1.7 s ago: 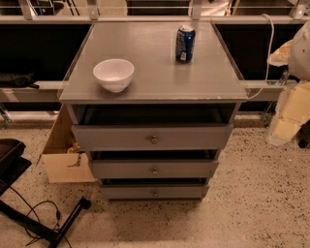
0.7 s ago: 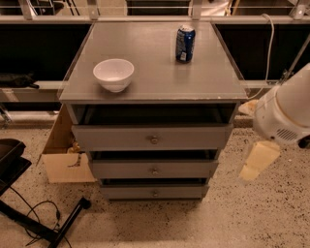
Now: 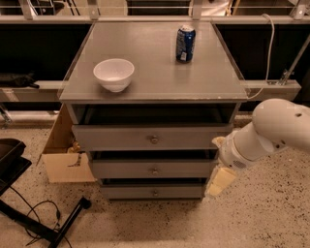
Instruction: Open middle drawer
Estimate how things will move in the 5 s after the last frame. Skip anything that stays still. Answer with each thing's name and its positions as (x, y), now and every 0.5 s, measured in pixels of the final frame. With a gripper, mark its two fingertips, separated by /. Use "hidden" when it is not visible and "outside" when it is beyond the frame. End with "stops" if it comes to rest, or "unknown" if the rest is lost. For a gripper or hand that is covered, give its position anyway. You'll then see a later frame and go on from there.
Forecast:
robot gripper: (209, 196)/(213, 141) (204, 200)/(208, 149) (198, 205)/(201, 155) (193, 210)/(193, 160) (189, 209)/(187, 165) (185, 203)/(184, 165) (182, 200)/(182, 164) (179, 197)/(179, 163) (175, 193)/(176, 166) (174, 188)/(175, 171) (173, 183)/(173, 176)

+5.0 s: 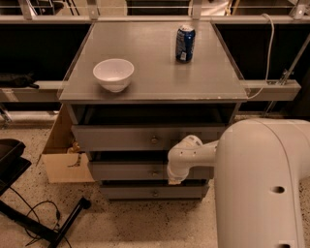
gray drawer with round knob: (154, 167) (154, 170) (154, 173) (154, 176) (154, 177) (154, 178) stops
robot gripper: (173, 183)/(173, 176) (174, 185)/(175, 178) (176, 186)/(176, 180) (178, 188)/(178, 182) (182, 190)/(182, 185) (183, 193)/(183, 187) (183, 194)/(183, 187) (183, 195)/(183, 187) (184, 200)/(184, 186) (185, 207)/(185, 182) (186, 215)/(186, 178)

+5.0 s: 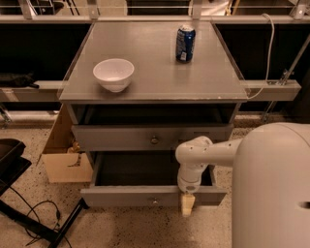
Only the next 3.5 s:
gray drawer with round knob: (154, 180) (154, 184) (154, 187) (154, 188) stops
robot gripper: (186, 215)/(186, 178) (186, 214)/(187, 199) (187, 214)/(187, 207) (188, 216)/(188, 209) (188, 217)/(189, 212) (188, 217)/(189, 212) (190, 226)/(190, 205) (191, 234)/(191, 198)

